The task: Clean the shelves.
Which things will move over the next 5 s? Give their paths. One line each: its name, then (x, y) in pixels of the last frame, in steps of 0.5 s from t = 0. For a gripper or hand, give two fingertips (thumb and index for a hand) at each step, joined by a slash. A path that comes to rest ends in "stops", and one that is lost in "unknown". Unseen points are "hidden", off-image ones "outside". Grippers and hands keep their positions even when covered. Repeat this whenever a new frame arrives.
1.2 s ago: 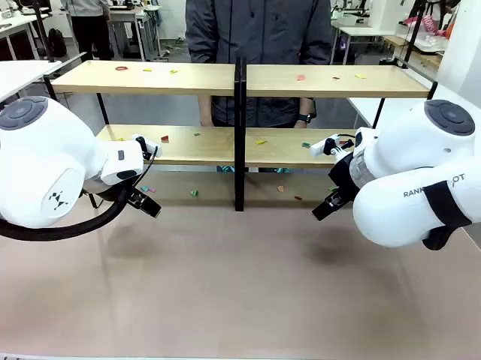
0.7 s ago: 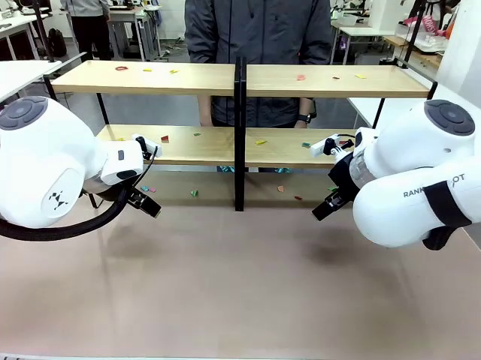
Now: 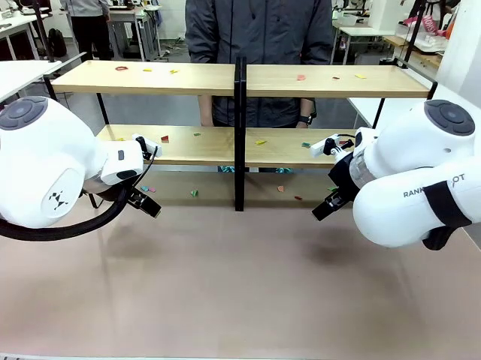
turquoise chenille duster: (283, 168) (286, 146) (288, 124) (291, 102) (293, 81) (295, 59) (298, 37) (300, 15) (305, 4) (308, 4) (327, 7)
hand on the right: (292, 147)/(295, 157) (293, 127)/(295, 135) (294, 107)/(294, 113) (294, 86)/(293, 92) (295, 66)/(293, 70) (295, 46)/(292, 48) (296, 26)/(292, 27) (297, 6)/(291, 5) outside (316, 2)/(310, 1) (317, 8)/(311, 10)
robot's left gripper: (164, 219)/(138, 203) (168, 219)/(142, 203) (125, 189)/(103, 175) outside outside outside outside outside outside outside outside
robot's right gripper: (339, 199)/(314, 217) (339, 199)/(314, 216) (382, 162)/(357, 174) (423, 142)/(398, 155) (423, 142)/(398, 155) (423, 142)/(398, 155) (423, 142)/(398, 155) (466, 131)/(441, 146) outside/(468, 104) outside outside

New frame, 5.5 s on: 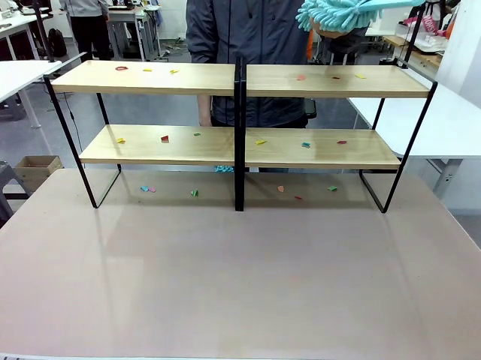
turquoise chenille duster: (349, 11) (348, 13) (347, 15) (346, 17) (345, 18) (344, 19) (343, 20) (342, 21) stops
hand on the right: (319, 16)/(311, 21) (323, 17)/(314, 22) (327, 18)/(317, 22) (331, 19)/(319, 22) outside outside outside outside outside outside outside
robot's right gripper: outside outside outside outside outside outside outside outside outside (464, 22)/outside (390, 74)/(372, 33)

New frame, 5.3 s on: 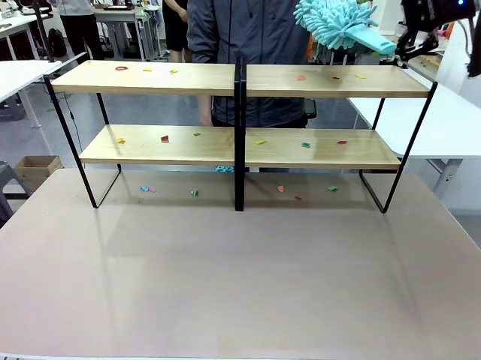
turquoise chenille duster: (340, 25) (340, 26) (340, 24) (340, 22) hidden hidden hidden hidden (476, 16) (452, 63) (427, 110)
turquoise chenille duster: (225, 167) (225, 167) (228, 168) (230, 168) (229, 168) (228, 167) (239, 151) (251, 134) (262, 118) (256, 114) (250, 111)
hand on the left: (215, 147)/(210, 156) (216, 147)/(211, 156) (219, 148)/(215, 157) (223, 150)/(219, 159) (224, 156)/(219, 165) (225, 161)/(219, 170) (230, 151)/(225, 159) (236, 141)/(230, 149) (242, 130)/(236, 138) (234, 103)/(228, 110) (226, 76)/(220, 82)
hand on the right: outside outside outside outside outside (316, 160)/(319, 171) (301, 147)/(301, 157) (286, 133)/(284, 143) (271, 120)/(266, 129) (289, 137)/(287, 147) (308, 154)/(309, 165)
robot's right gripper: (367, 57)/(356, 10) (349, 50)/(342, 24) (351, 40)/(349, 34) (353, 42)/(351, 36) (389, 21)/(388, 13) outside outside outside outside outside outside

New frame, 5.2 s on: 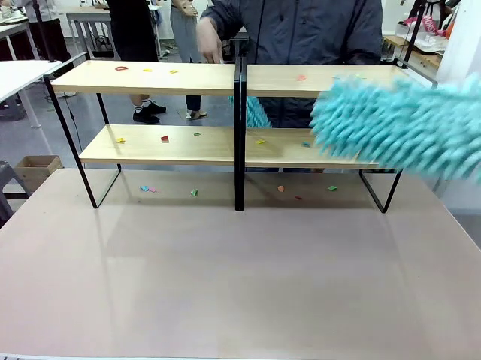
turquoise chenille duster: (417, 129) (367, 159) (334, 175) (364, 151) (381, 159) (399, 167) (402, 171) (405, 180) (388, 179) (340, 154) (312, 146)
turquoise chenille duster: (248, 110) (225, 109) (200, 110) (169, 113) (138, 115) (108, 116) (147, 113) (199, 134) (227, 168) hidden hidden
yellow paper scrap: (120, 140) (120, 140) (120, 140) (118, 147) (112, 164) (106, 180) stops
red paper scrap: (165, 139) (165, 139) (164, 139) (155, 147) (131, 165) (108, 183) (104, 187) stops
small green paper scrap: (197, 134) (197, 134) (197, 134) hidden hidden (98, 180) stops
hand on the left: (223, 65)/(217, 70) (215, 67)/(208, 73) (206, 69)/(198, 75) (190, 72)/(182, 77) (177, 75)/(169, 79) (164, 77)/(155, 81) (188, 98)/(182, 102) (215, 127)/(211, 134) (223, 153)/(219, 162) (221, 159)/(217, 169) (222, 154)/(217, 163)
hand on the right: (316, 160)/(317, 172) (320, 154)/(322, 165) (324, 149)/(326, 159) outside outside (321, 146)/(323, 156) (319, 148)/(321, 157) (315, 148)/(317, 158) (310, 149)/(313, 159) (309, 151)/(312, 160) (311, 155)/(313, 166)
robot's right gripper: outside outside (398, 185)/(394, 184) outside outside outside outside outside outside (386, 176)/(383, 174) (342, 171)/(338, 168)

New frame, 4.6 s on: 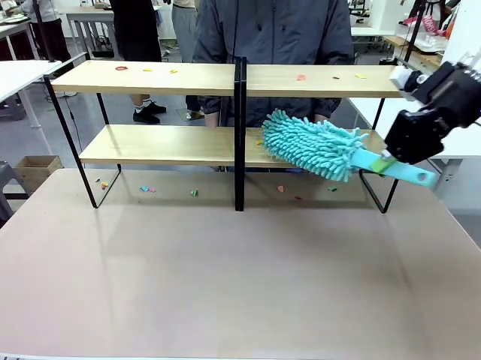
turquoise chenille duster: (332, 151) (307, 144) (295, 144) (314, 146) (383, 151) (379, 154) (368, 157) (386, 162) (421, 177) (430, 189) (443, 150)
turquoise chenille duster: hidden (227, 168) (224, 139) (218, 61) (205, 33) (148, 40) (111, 44) (97, 28) (129, 13) hidden (219, 169)
red ring-shaped scrap: (122, 68) (122, 68) (122, 68) (122, 68) (122, 68) hidden (93, 172) stops
yellow paper scrap: (147, 70) (147, 70) (147, 70) (147, 70) (147, 70) (111, 71) hidden (87, 189) stops
yellow paper scrap: (174, 71) (174, 71) (174, 71) (174, 71) (174, 71) hidden (56, 163) (58, 174) (59, 181) stops
yellow paper scrap: (261, 142) hidden hidden hidden hidden (372, 192) (372, 192) (372, 192) hidden hidden (372, 192)
hand on the left: (222, 160)/(218, 169) (222, 153)/(217, 162) (214, 103)/(208, 109) (208, 35)/(201, 39) (200, 4)/(188, 11) (166, 9)/(155, 8) (143, 16)/(141, 19) (137, 13)/(141, 23) (153, 21)/(151, 33) (202, 105)/(196, 116) (214, 147)/(209, 156)
hand on the right: (310, 151)/(313, 161) (311, 156)/(313, 167) (317, 152)/(320, 163) (323, 146)/(326, 156) (323, 143)/(325, 153) (321, 143)/(323, 153) (320, 143)/(322, 153) (319, 144)/(321, 153) (316, 145)/(318, 154) (310, 148)/(313, 158) (303, 151)/(306, 161)
robot's right gripper: (375, 174)/(372, 172) (336, 169)/(333, 167) (323, 172)/(319, 170) (336, 172)/(332, 169) (402, 179)/(397, 176) (411, 180)/(405, 178) (394, 185)/(390, 182) (433, 191)/(431, 187) outside outside outside

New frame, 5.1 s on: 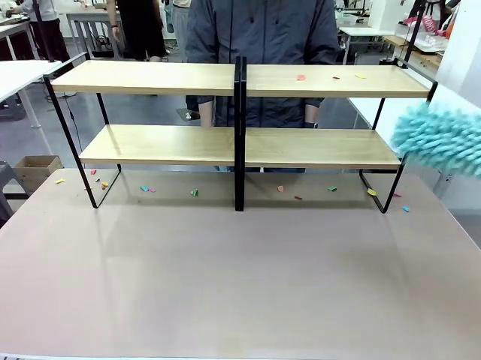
turquoise chenille duster: (446, 140) (479, 69) (478, 83) (477, 83) (456, 73) (434, 63) (427, 54) (402, 34) (353, 59) (372, 70) (445, 59)
turquoise chenille duster: (219, 169) (214, 169) (218, 169) (207, 112) (175, 133) (143, 154) (128, 166) (150, 157) (155, 164) (121, 157) (165, 153)
red paper scrap: (104, 187) (104, 187) (104, 187) (104, 187) hidden hidden hidden (89, 182) stops
blue paper scrap: (144, 188) (144, 188) (144, 188) (144, 188) hidden hidden hidden (112, 182) stops
pink paper scrap: (153, 190) (153, 190) (153, 190) (153, 190) hidden hidden hidden (114, 180) stops
green paper scrap: (194, 193) (194, 193) (194, 193) (194, 193) hidden hidden hidden (113, 186) (113, 186) (88, 184) (82, 183)
salmon paper scrap: (301, 77) (301, 77) (301, 77) (301, 77) (301, 77) (301, 77) (301, 77) (301, 77) hidden hidden (422, 86)
hand on the left: (214, 152)/(210, 161) (213, 161)/(208, 170) (210, 153)/(205, 162) (191, 74)/(183, 76) (179, 94)/(171, 94) (168, 114)/(159, 113) (162, 126)/(154, 124) (178, 125)/(170, 123) (177, 126)/(169, 125) (161, 124)/(151, 124) (186, 124)/(178, 122)
hand on the right: (301, 151)/(304, 161) (300, 162)/(304, 171) (301, 160)/(304, 170) (286, 142)/(287, 151) (289, 141)/(291, 150) (293, 141)/(295, 150) stops
robot's right gripper: outside outside outside outside outside outside outside outside/(478, 61) (391, 80)/(387, 81) (411, 99)/(406, 100) outside

